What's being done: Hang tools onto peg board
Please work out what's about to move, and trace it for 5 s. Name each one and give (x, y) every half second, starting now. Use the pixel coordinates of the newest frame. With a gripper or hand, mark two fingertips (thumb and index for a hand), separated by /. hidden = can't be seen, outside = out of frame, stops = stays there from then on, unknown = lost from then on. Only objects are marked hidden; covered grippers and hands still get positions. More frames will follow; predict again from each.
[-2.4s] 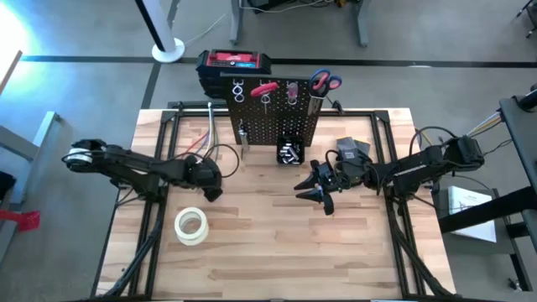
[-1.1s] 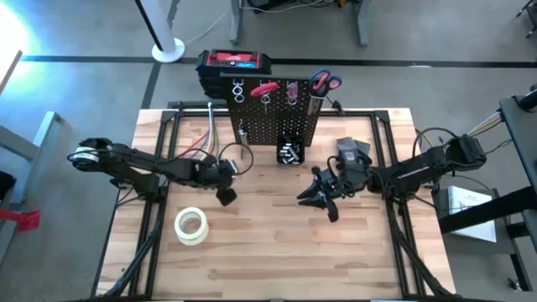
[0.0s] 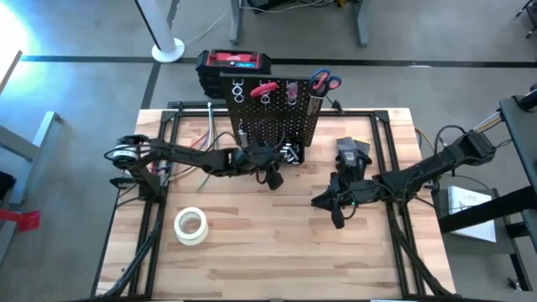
robot's left gripper: (284, 157)/(286, 160) (278, 145)/(284, 154) (257, 155)/(262, 167) (241, 165)/(243, 177) (244, 162)/(245, 173) (247, 159)/(247, 170) (245, 165)/(246, 172) (248, 176)/(249, 179) (272, 174)/(273, 178) (284, 144)/(287, 151) (281, 145)/(286, 161)
robot's right gripper: (311, 204)/(311, 202) (311, 204)/(311, 201) (311, 206)/(312, 203) (311, 206)/(311, 202) (311, 206)/(311, 203) (311, 206)/(311, 203) (311, 206)/(311, 203) (311, 206)/(311, 204) (311, 206)/(311, 205) (314, 215)/(314, 213) (314, 214)/(314, 212)

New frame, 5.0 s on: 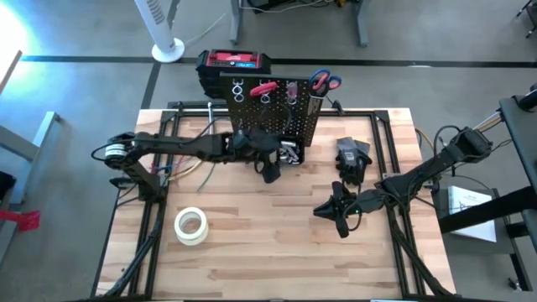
robot's left gripper: (281, 145)/(286, 161) (264, 168)/(265, 181) (236, 171)/(237, 185) (224, 169)/(224, 182) (219, 168)/(219, 181) (214, 165)/(215, 178) (210, 164)/(211, 177) (208, 166)/(209, 179) (212, 176)/(212, 181) (213, 183)/(213, 183) (215, 176)/(215, 176)
robot's right gripper: (314, 214)/(314, 212) (312, 208)/(311, 207) (332, 190)/(332, 189) (351, 171)/(351, 171) (349, 168)/(349, 168) (347, 169)/(347, 169) (344, 164)/(344, 164) (347, 167)/(347, 167) (342, 172)/(342, 172) (337, 180)/(337, 180) (335, 177)/(335, 177)

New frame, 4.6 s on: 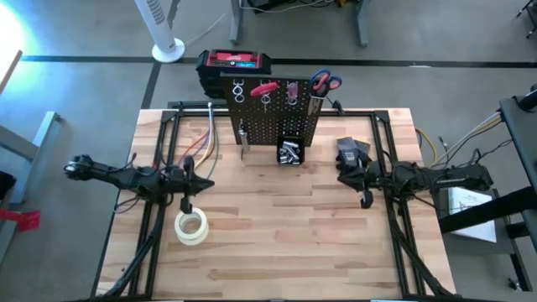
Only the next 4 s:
human hand: outside outside outside outside outside outside outside (52, 145)/(60, 154) (123, 81)/(128, 93)

